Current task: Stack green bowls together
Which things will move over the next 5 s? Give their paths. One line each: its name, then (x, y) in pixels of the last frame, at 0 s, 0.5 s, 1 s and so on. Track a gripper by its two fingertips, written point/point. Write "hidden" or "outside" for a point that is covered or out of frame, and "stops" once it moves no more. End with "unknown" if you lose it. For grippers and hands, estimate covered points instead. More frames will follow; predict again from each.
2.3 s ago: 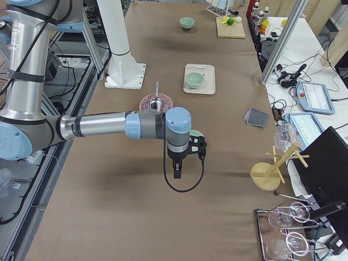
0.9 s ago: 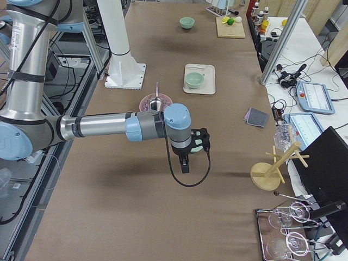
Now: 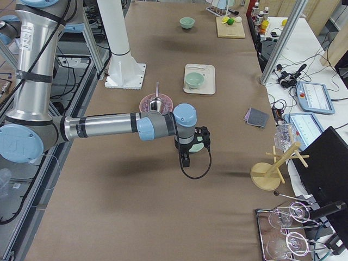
green bowl: (187, 23) (187, 23) (187, 23) (187, 23) (187, 23) (187, 23) (188, 23) (190, 22) (192, 32) (194, 42) (195, 55)
robot's left gripper: outside (193, 2)/(191, 6) (190, 10)/(189, 14) (189, 13)/(187, 17) (188, 17)/(186, 20) (187, 18)/(186, 20) (187, 20)/(187, 20) (190, 19)/(190, 19) (191, 26)/(191, 26) (192, 40)/(192, 41) (191, 55)/(191, 55)

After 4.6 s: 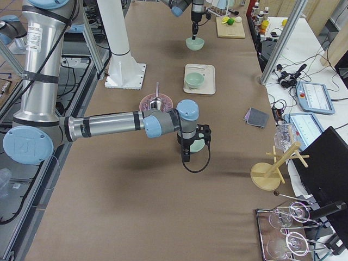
green bowl: (195, 44) (195, 57) (196, 70) (195, 76) (195, 77) stops
robot's left gripper: (192, 43)/(192, 43) (191, 57)/(191, 58) (193, 67)/(193, 68) (191, 72)/(191, 72) (190, 73)/(190, 73) (190, 73)/(191, 73) (190, 73)/(191, 73) (190, 73)/(190, 73) (190, 73)/(190, 73) (191, 72)/(192, 74) (193, 58)/(196, 62)

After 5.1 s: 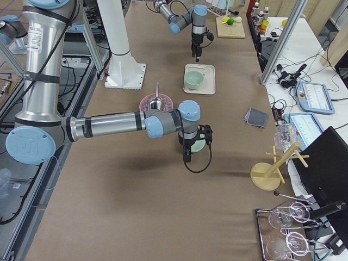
green bowl: (193, 141) (193, 141) (193, 141) (193, 141) (193, 141) (193, 141) (196, 133) (201, 120) (206, 107) (204, 85) (200, 79)
robot's left gripper: (193, 53)/(196, 57) (193, 31)/(193, 35) (193, 18)/(191, 21) (193, 17)/(191, 20) (193, 17)/(191, 20) (193, 17)/(191, 20) (193, 17)/(191, 20) (194, 15)/(192, 18) (197, 2)/(194, 6) outside outside
robot's right gripper: (185, 145)/(186, 161) (187, 144)/(188, 159) (194, 145)/(194, 160) (193, 144)/(193, 157) (193, 146)/(193, 155) (192, 149)/(192, 153) (193, 150)/(193, 151) (198, 139)/(198, 140) (204, 110)/(204, 111) (201, 92)/(201, 92) (196, 82)/(195, 83)

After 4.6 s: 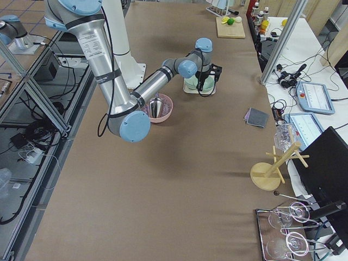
green bowl: (204, 82) (199, 79) (194, 76) stops
robot's right gripper: (201, 90)/(201, 91) (195, 82)/(194, 82) (190, 82)/(190, 82) (191, 81)/(191, 82) (191, 83)/(191, 83) (191, 83)/(190, 83) (191, 83)/(191, 83) (191, 83)/(191, 83) (191, 83)/(191, 84) (194, 78)/(190, 86) (199, 82)/(196, 92)

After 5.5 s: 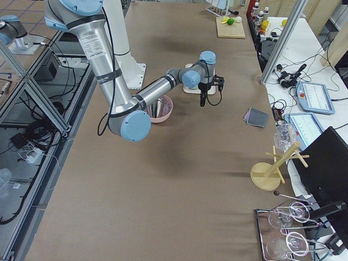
robot's right gripper: (204, 97)/(203, 108) (207, 118)/(209, 131) (203, 144)/(207, 159) (193, 162)/(196, 179) (185, 168)/(187, 187) stops

